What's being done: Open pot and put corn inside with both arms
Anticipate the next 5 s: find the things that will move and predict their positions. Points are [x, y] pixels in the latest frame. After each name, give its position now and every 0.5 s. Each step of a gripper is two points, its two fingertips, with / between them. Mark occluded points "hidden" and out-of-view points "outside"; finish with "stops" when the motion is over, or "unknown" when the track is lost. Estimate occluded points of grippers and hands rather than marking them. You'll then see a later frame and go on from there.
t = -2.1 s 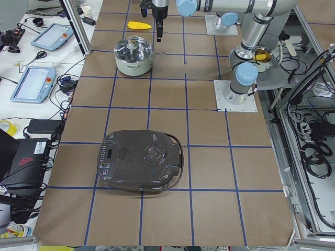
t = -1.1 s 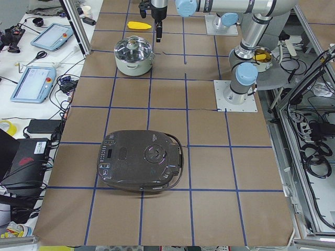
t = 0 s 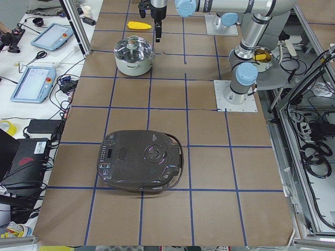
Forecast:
glass pot lid: [133, 49] [133, 49] [133, 49] [133, 49] [133, 49] [133, 49] [133, 49] [133, 49] [133, 48] [132, 51] [131, 58]
right gripper: [158, 42]/[158, 38] [156, 43]/[156, 39] [155, 44]/[155, 40] [151, 44]/[151, 40] [139, 44]/[139, 40] [132, 45]/[132, 41] [131, 47]/[131, 43] [131, 48]/[131, 44] [131, 46]/[131, 43] [130, 49]/[130, 45] [129, 54]/[129, 51]

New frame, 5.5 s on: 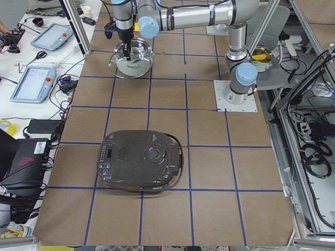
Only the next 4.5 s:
glass pot lid: [129, 64] [136, 82] [142, 95] [147, 103] [148, 104] stops
yellow corn cob: [131, 27] [129, 40] [130, 49] [134, 54] stops
right gripper: [127, 60]/[128, 56] [133, 80]/[134, 76] [140, 93]/[140, 88] [145, 101]/[145, 96] [146, 103]/[146, 98] [146, 104]/[146, 99] [145, 99]/[145, 93] [141, 80]/[141, 75] [145, 54]/[145, 49] [149, 40]/[149, 36]
left gripper: [132, 28]/[132, 25] [131, 41]/[131, 38] [131, 47]/[132, 43] [132, 49]/[133, 44] [137, 32]/[137, 29] [142, 14]/[142, 11] [145, 2]/[145, 0] outside outside outside

